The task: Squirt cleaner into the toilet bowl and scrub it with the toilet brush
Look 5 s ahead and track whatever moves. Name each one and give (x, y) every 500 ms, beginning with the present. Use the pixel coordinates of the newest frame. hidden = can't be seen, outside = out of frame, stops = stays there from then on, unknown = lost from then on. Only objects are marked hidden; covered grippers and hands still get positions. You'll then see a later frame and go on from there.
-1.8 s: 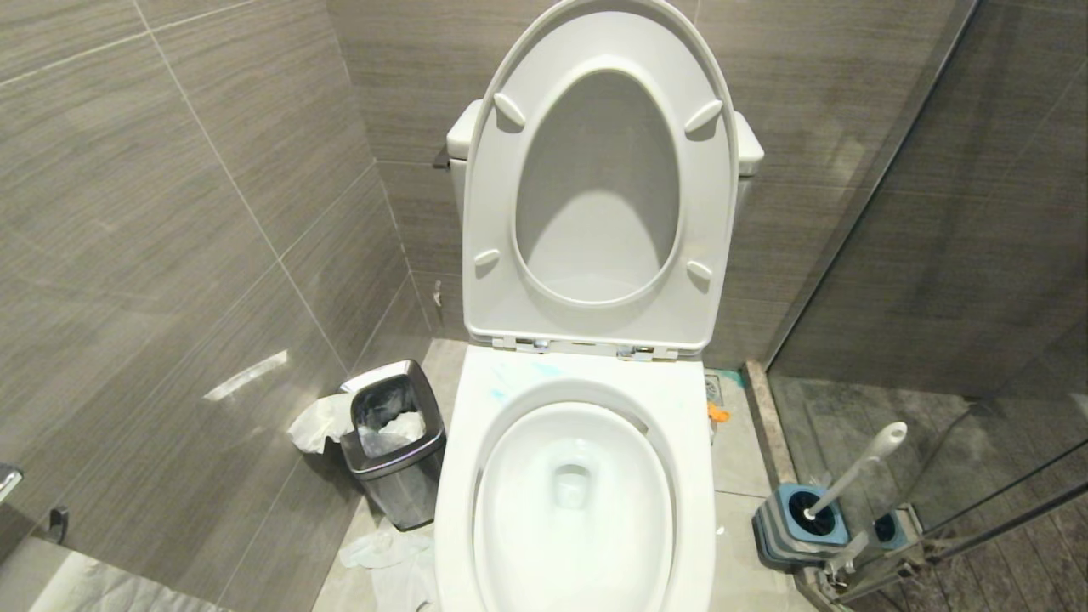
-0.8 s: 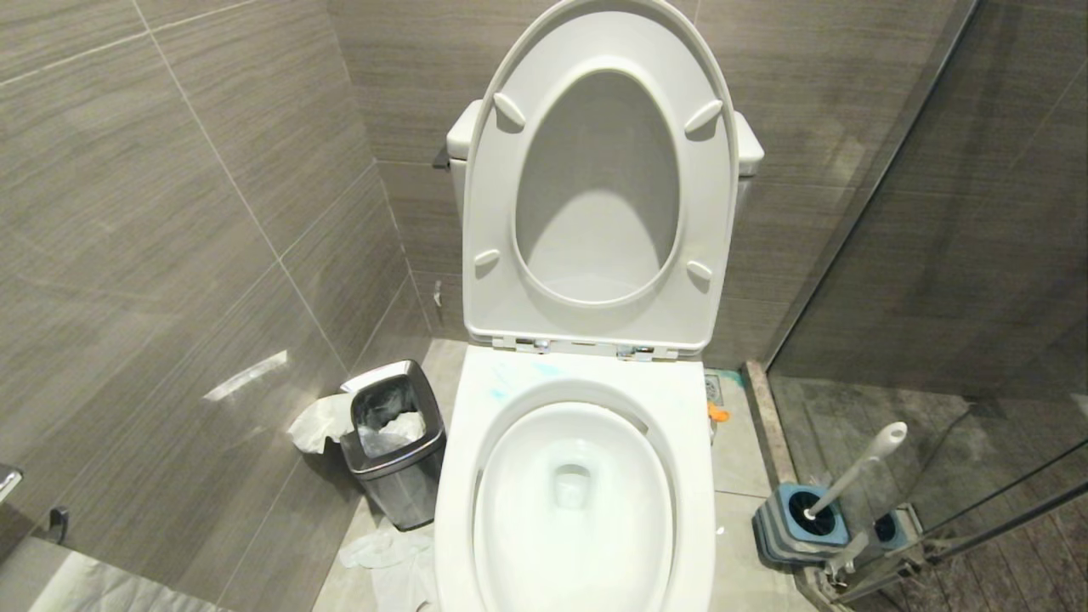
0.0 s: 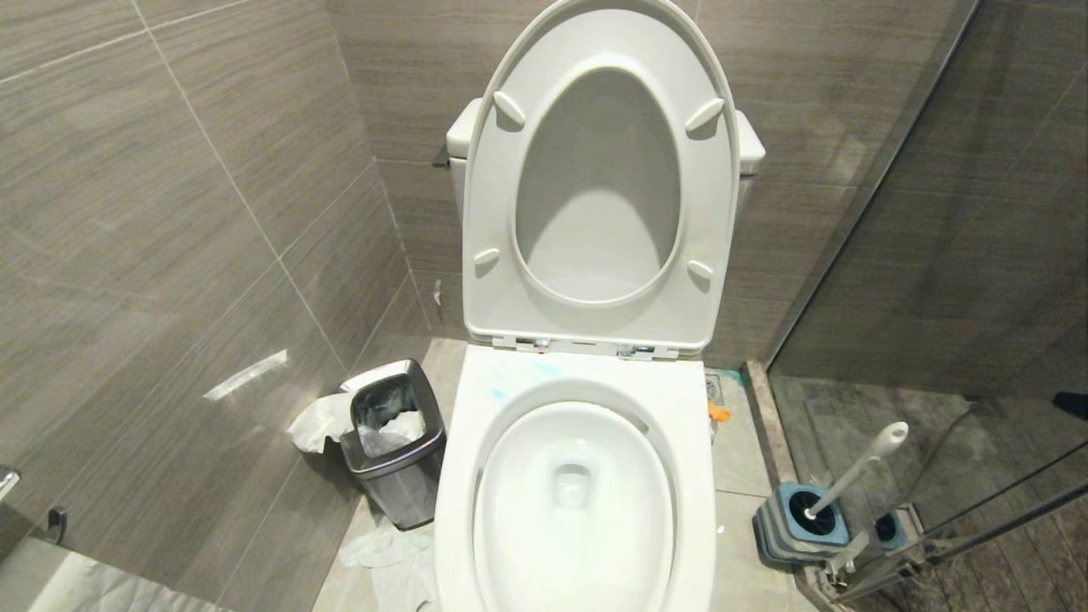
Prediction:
white cleaner bottle with orange cap: (690, 445) (694, 438) (697, 431) (704, 417) (709, 406) hidden hidden hidden hidden hidden hidden
robot's right gripper: outside (1086, 410) (1065, 420) (1021, 434) (941, 480) (935, 490) (931, 491) (928, 503) (899, 498) (825, 458) (827, 408)

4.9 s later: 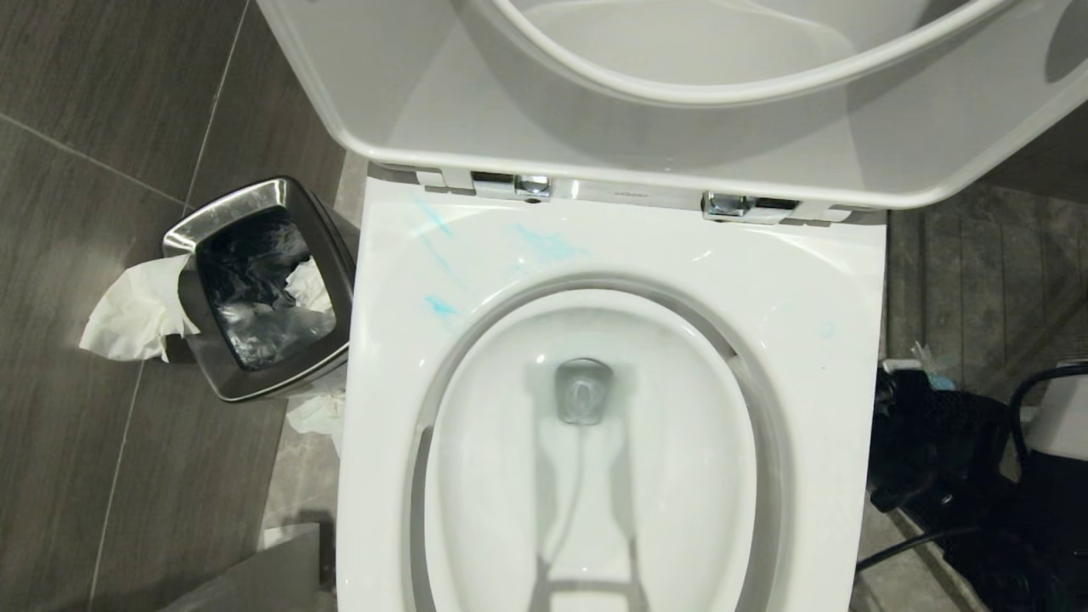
robot's right gripper: (827, 417) (809, 392) (801, 380) (785, 363) (796, 378) (801, 370) (809, 367) (810, 362) (803, 339) (782, 342) (766, 330)

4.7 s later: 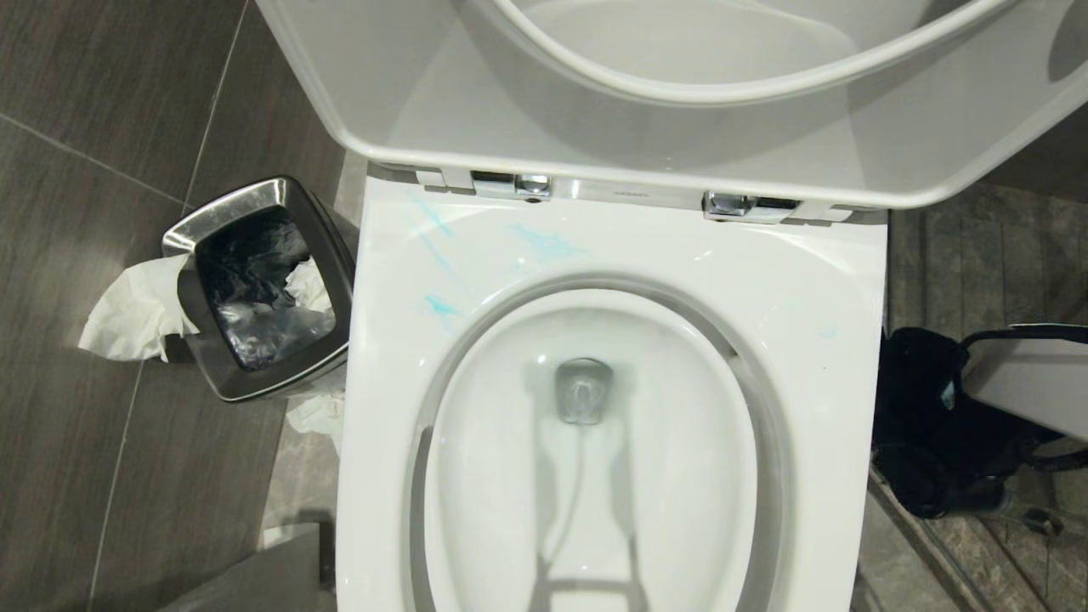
robot's right gripper: (776, 338) (763, 321) (758, 298) (756, 314) (771, 335) (770, 318) (764, 307) (750, 292) (752, 301) (762, 289) (747, 283)

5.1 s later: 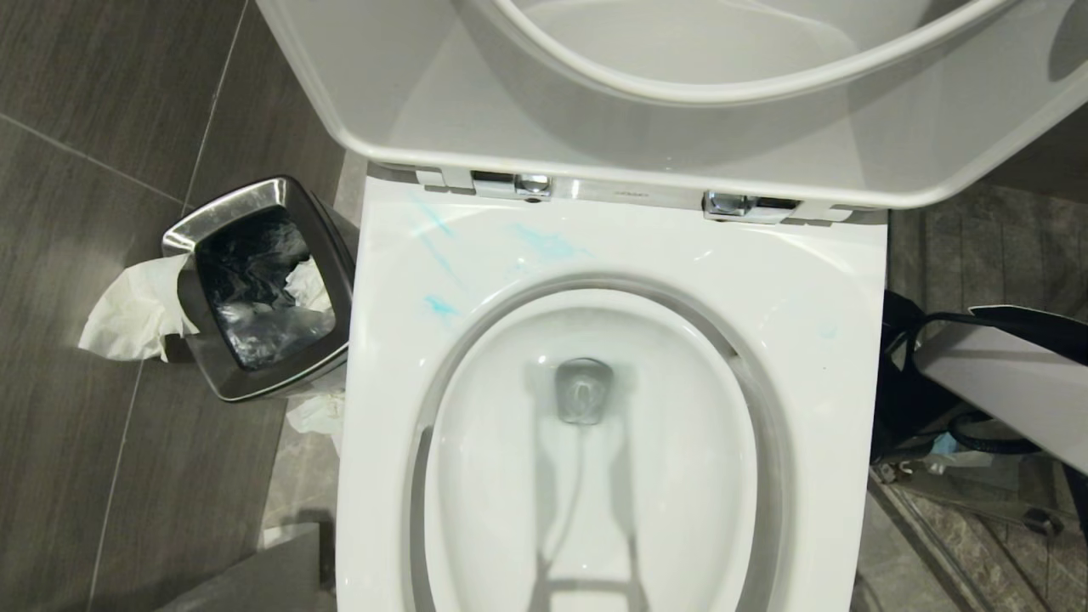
robot's right gripper: (744, 280) (738, 276) (738, 263) (734, 258) (730, 265) (729, 261) (728, 262) (729, 256) (727, 256) (728, 257) (750, 271)

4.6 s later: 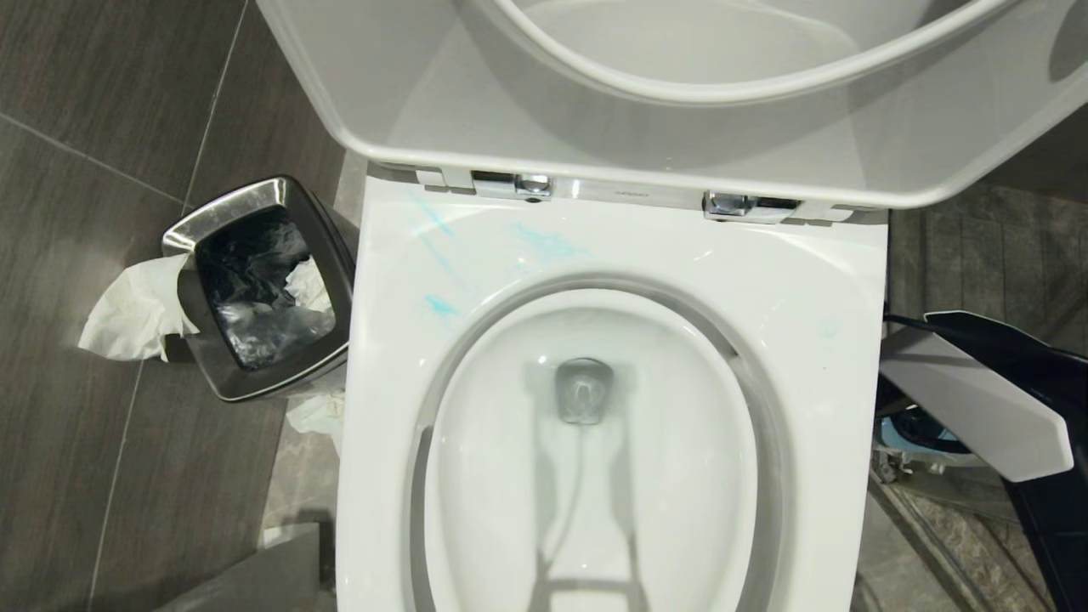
white cleaner bottle with orange cap: hidden hidden (860, 258) (910, 233) (978, 202) (1025, 203) (1060, 224) (1078, 237) (1081, 224) stops
robot's right gripper: (728, 257) (759, 274) (820, 265) (904, 238) (988, 194) (1068, 193) outside outside stops

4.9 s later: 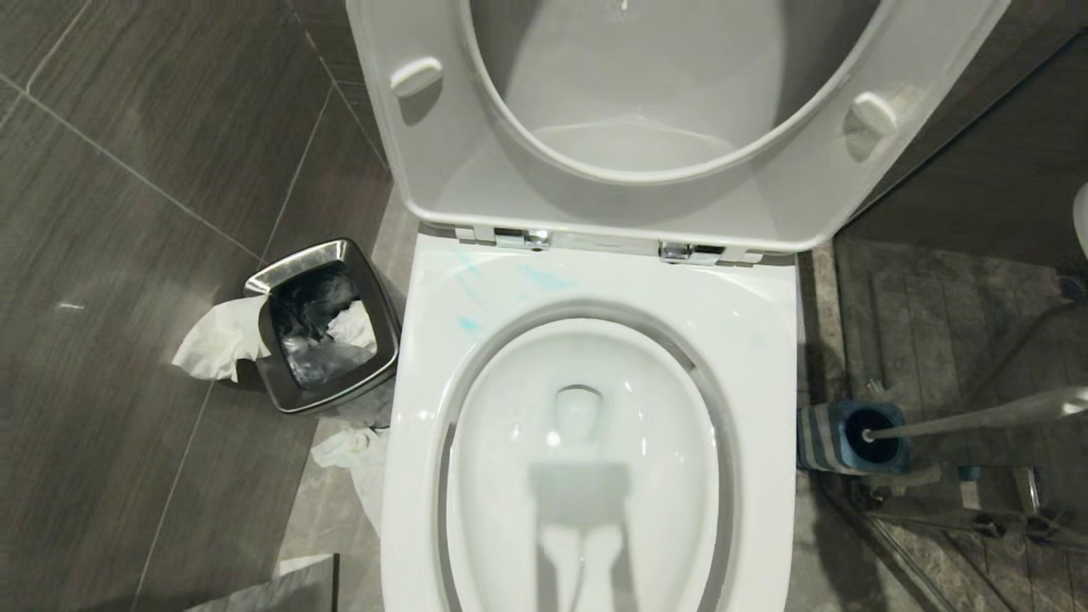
white cleaner bottle with orange cap: (1085, 218) hidden hidden hidden (1085, 267) (1078, 265) (1023, 245) (928, 229) (827, 235) (774, 254) (734, 269)
robot's right gripper: outside outside outside outside outside outside outside (953, 205) (818, 240) (756, 259) (734, 274)

